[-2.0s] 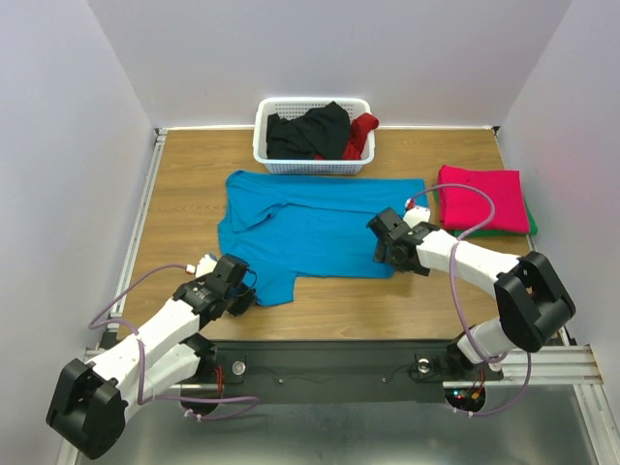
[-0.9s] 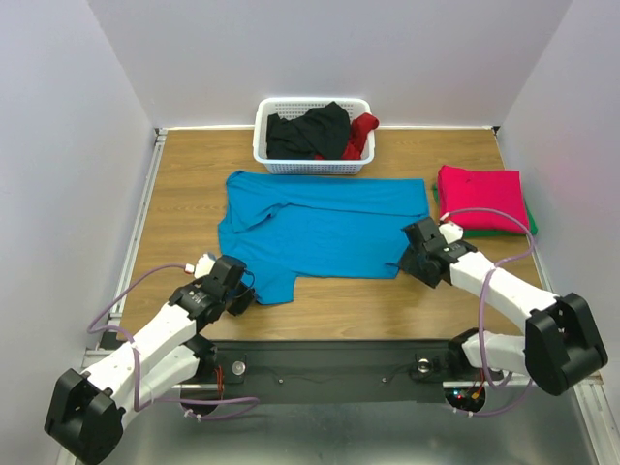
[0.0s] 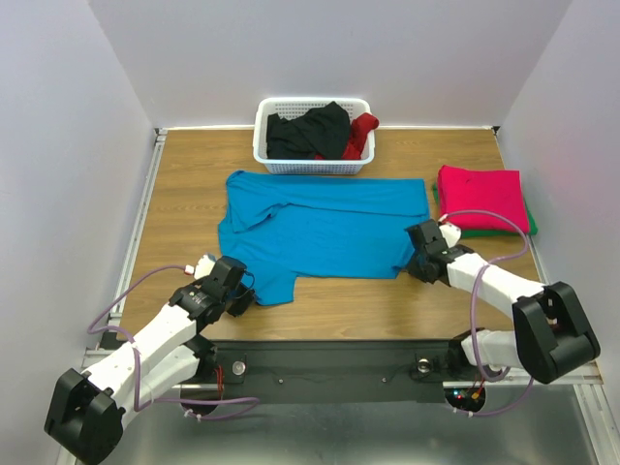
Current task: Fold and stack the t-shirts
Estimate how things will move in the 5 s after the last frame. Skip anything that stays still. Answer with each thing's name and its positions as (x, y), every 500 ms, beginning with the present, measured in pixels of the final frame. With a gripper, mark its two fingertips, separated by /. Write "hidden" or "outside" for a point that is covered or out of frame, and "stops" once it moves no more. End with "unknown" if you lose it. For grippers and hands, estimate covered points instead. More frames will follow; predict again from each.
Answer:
blue t-shirt: (312, 230) (314, 231) (315, 232) (322, 226) (328, 217) (327, 214) (326, 213) (326, 213) (324, 211) (311, 226) (282, 260)
left gripper: (255, 294)/(251, 300) (254, 294)/(250, 300) (256, 288)/(252, 294) (267, 248)/(263, 255) (268, 213)/(265, 220) (269, 196)/(265, 203) (277, 180)/(249, 199) (274, 188)/(237, 211) (267, 199)/(232, 224) (258, 189)/(225, 214) (254, 168)/(222, 191)
right gripper: (406, 268)/(416, 277) (418, 273)/(422, 279) (424, 273)/(429, 279) (419, 253)/(424, 259) (420, 231)/(424, 237) (420, 220)/(426, 225) (420, 214)/(430, 221) (407, 209)/(442, 225) (383, 211)/(424, 222) (354, 261)/(394, 265) (296, 342)/(335, 333)

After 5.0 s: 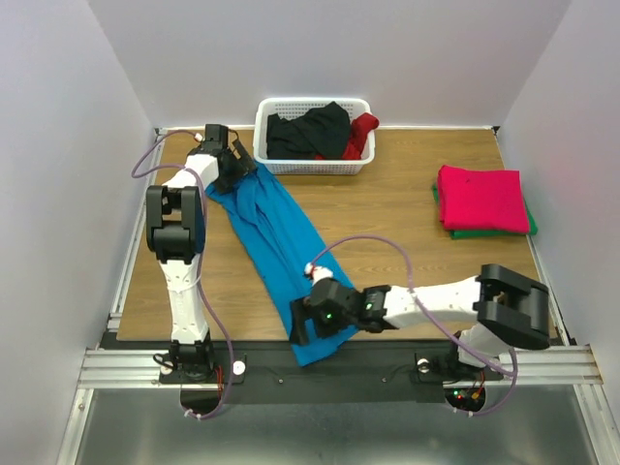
blue t-shirt: (283, 261) (275, 254) (270, 250) (270, 250) (270, 250) (270, 250) (270, 250) (275, 257) (281, 262) (272, 246) (269, 237)
left gripper: (254, 169)/(223, 192) (249, 161)/(217, 185) (237, 160)/(202, 189) (268, 272)/(229, 302) (287, 322)/(247, 347) (284, 337)/(259, 353) (277, 344)/(268, 353) (286, 351)/(281, 356) (303, 360)/(298, 364) (299, 314)/(295, 320) (270, 279)/(266, 286)
right gripper: (296, 343)/(335, 334) (291, 324)/(331, 317) (305, 302)/(345, 300) (324, 303)/(364, 301) (331, 300)/(369, 299) (333, 302)/(367, 302) (336, 309)/(352, 310) (348, 317)/(355, 318) (359, 320)/(365, 321) (325, 279)/(332, 282) (312, 235)/(319, 238)

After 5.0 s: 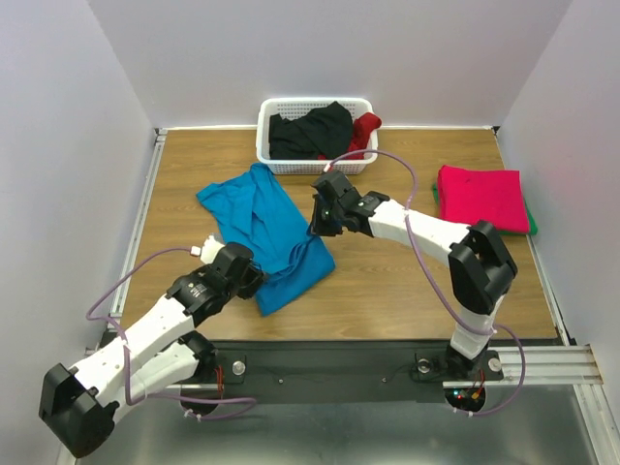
left gripper: (267, 277)/(263, 284) (250, 263)/(246, 269) (244, 252)/(236, 264) (248, 238)/(217, 279) (240, 255)/(210, 297) (238, 260)/(208, 303) (235, 253)/(202, 294) (238, 253)/(200, 286) (238, 245)/(195, 274) (235, 241)/(193, 268) (239, 240)/(197, 265)
right gripper: (311, 232)/(318, 234) (301, 221)/(308, 223) (296, 216)/(306, 218) (287, 219)/(325, 219) (269, 245)/(307, 237) (254, 239)/(292, 231) (257, 220)/(289, 205) (309, 294)/(293, 283) (302, 307)/(272, 305) (308, 304)/(312, 241) (298, 278)/(331, 290)

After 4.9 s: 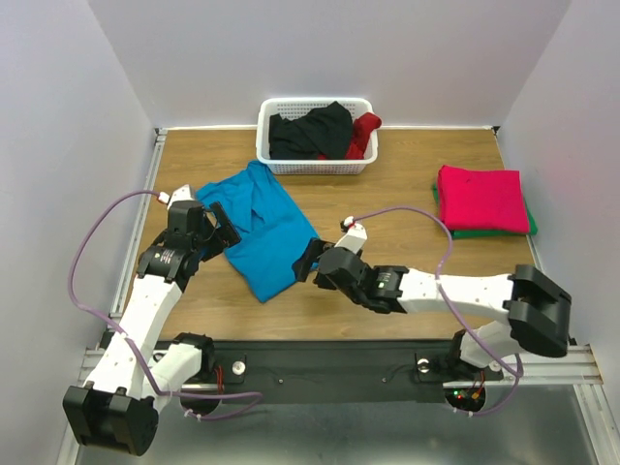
blue t-shirt: (264, 232) (264, 232) (264, 232) (276, 239) (309, 260) (304, 252) (291, 238) (275, 225) (277, 229) (319, 261) (317, 257)
left gripper: (239, 240)/(197, 265) (237, 239)/(196, 265) (233, 237)/(193, 264) (230, 236)/(190, 264) (228, 235)/(188, 263) (227, 235)/(187, 263) (225, 234)/(185, 262) stops
right gripper: (298, 279)/(332, 290) (296, 272)/(327, 294) (300, 272)/(316, 285) (322, 277)/(329, 284) (369, 288)/(375, 293) (341, 262)/(347, 266) (303, 239)/(309, 243) (290, 225)/(295, 228) (319, 246)/(324, 251) (364, 280)/(370, 285) (346, 260)/(352, 265)

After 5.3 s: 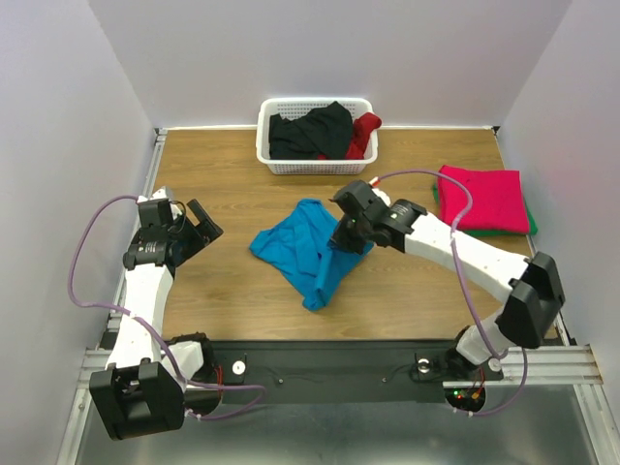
blue t-shirt: (311, 252) (307, 247) (304, 246) (303, 245) (303, 244) (303, 242) (302, 241) (311, 245) (366, 224) (417, 198) (442, 179)
right gripper: (329, 243)/(335, 247) (306, 224)/(312, 228) (293, 215)/(299, 218) (282, 209)/(301, 215) (292, 214)/(324, 212) (322, 225)/(341, 211) (329, 225)/(342, 217) (343, 235)/(350, 236) (389, 213)/(395, 214) (427, 182)/(433, 184) (446, 158)/(452, 160)

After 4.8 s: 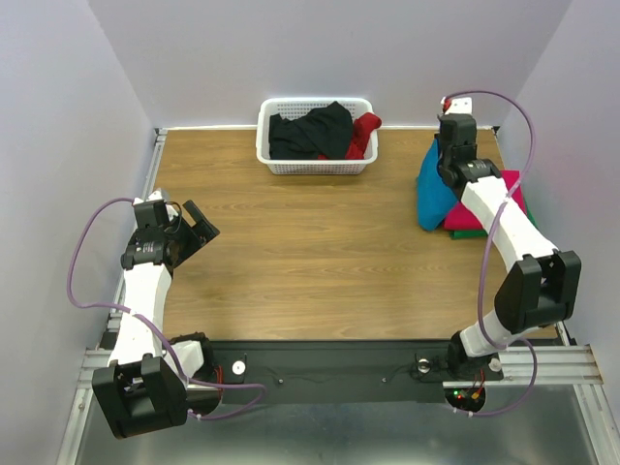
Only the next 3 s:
blue t-shirt: (439, 186) (448, 168) (463, 176) (474, 187) (481, 192) stops
right gripper: (441, 167)/(447, 169) (453, 145)/(459, 147) (479, 155)/(484, 157) (498, 167)/(504, 170) (481, 168)/(520, 180) (438, 235)/(476, 255) (437, 247)/(473, 270)

